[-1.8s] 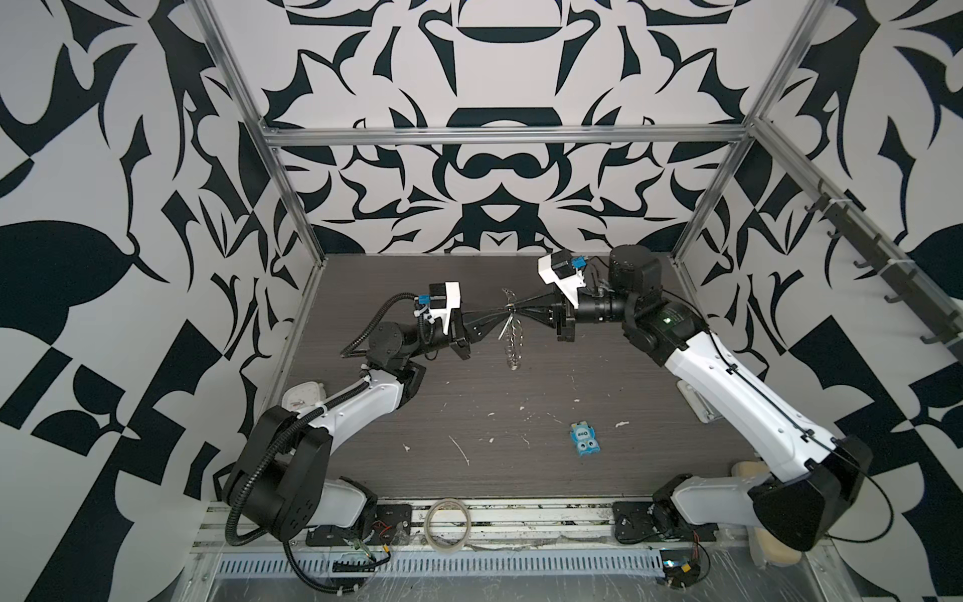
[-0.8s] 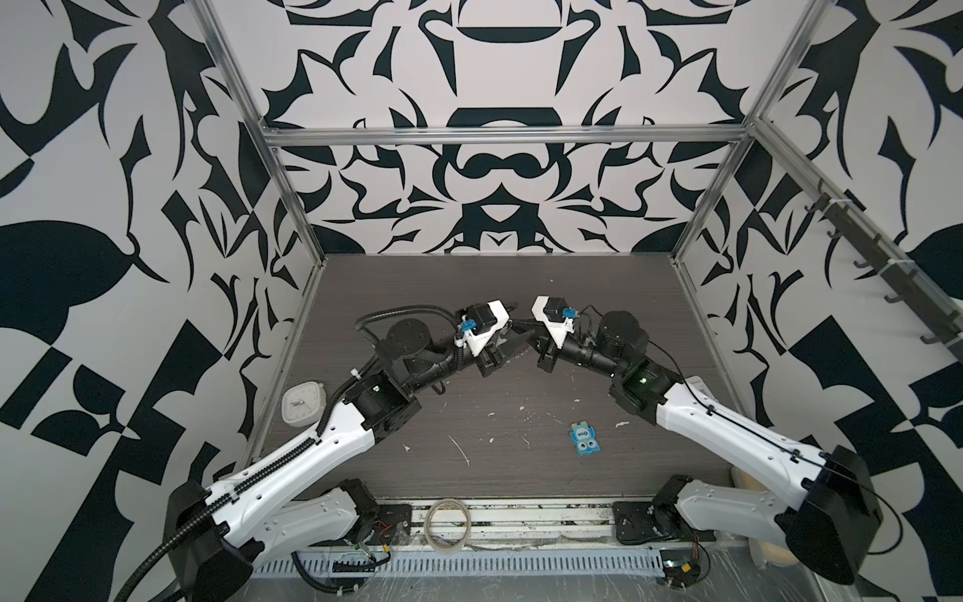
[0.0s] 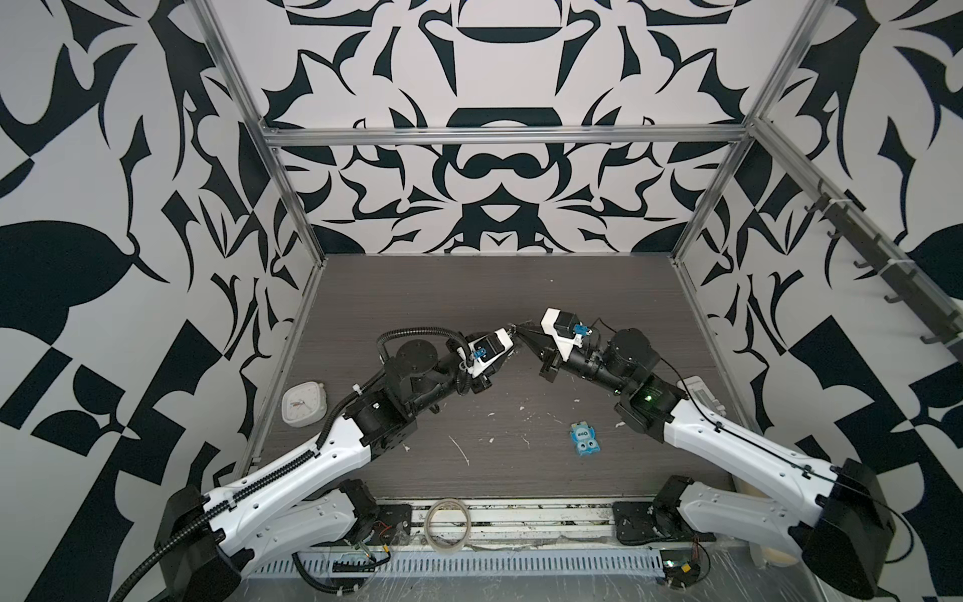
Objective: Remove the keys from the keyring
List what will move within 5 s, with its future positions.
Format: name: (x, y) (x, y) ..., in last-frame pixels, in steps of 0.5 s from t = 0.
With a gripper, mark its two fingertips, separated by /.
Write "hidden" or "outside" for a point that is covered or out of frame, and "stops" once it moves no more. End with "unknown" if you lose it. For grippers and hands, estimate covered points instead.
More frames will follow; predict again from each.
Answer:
large metal keyring disc with small rings: (510, 345) (509, 346) (510, 349) (509, 349) (506, 346) (504, 339) (491, 331) (486, 333) (484, 334) (480, 327) (480, 326)
key with pale cap: hidden hidden hidden hidden (494, 340) (487, 331) (482, 326) stops
left gripper: (512, 331)/(516, 342) (512, 333)/(515, 341) (509, 331)/(512, 337) (507, 328)/(508, 332) (506, 321)/(506, 324) (497, 315)/(497, 318) (492, 309)/(492, 312) stops
right gripper: (515, 327)/(515, 330) (515, 329)/(515, 332) (515, 330)/(515, 333) (513, 329)/(513, 332) (512, 325)/(512, 328) (504, 318)/(504, 321) (500, 316)/(498, 324) (500, 311)/(496, 324) (506, 294)/(500, 309) (500, 297)/(495, 310) (492, 305)/(489, 314)

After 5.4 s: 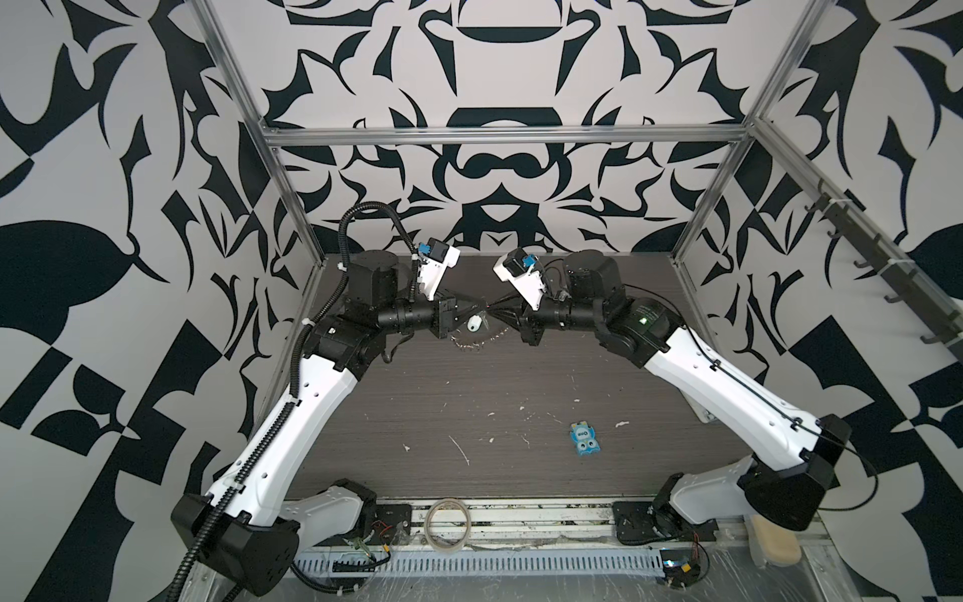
large metal keyring disc with small rings: (480, 327) (484, 336) (485, 335) (486, 338) (484, 339) (484, 333) (483, 328) (480, 322) (479, 322) (483, 320) (493, 309)

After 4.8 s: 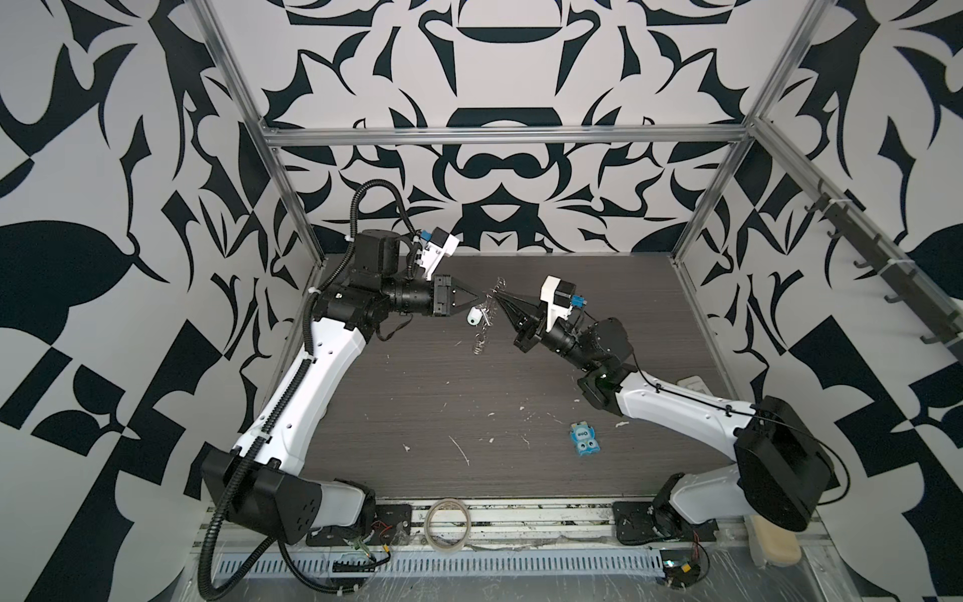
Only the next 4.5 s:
large metal keyring disc with small rings: (487, 316) (506, 312) (524, 333) (547, 363) (568, 370) (565, 372) (568, 361) stops
key with pale cap: (476, 316) (466, 319) (448, 324) (447, 366) (457, 389) (461, 384) stops
left gripper: (484, 296)/(484, 299) (476, 300)/(476, 303) (454, 306)/(454, 309) (453, 350)/(453, 354) (463, 373)/(463, 378) (469, 356)/(473, 367) (458, 338)/(460, 356) (449, 331)/(449, 352) (426, 325)/(427, 352) (399, 322)/(403, 351)
right gripper: (494, 292)/(494, 295) (503, 296)/(503, 299) (524, 312)/(524, 315) (559, 341)/(559, 344) (581, 352)/(580, 355) (572, 352)/(571, 358) (564, 333)/(564, 348) (551, 328)/(553, 343) (566, 331)/(568, 349) (614, 336)/(612, 358)

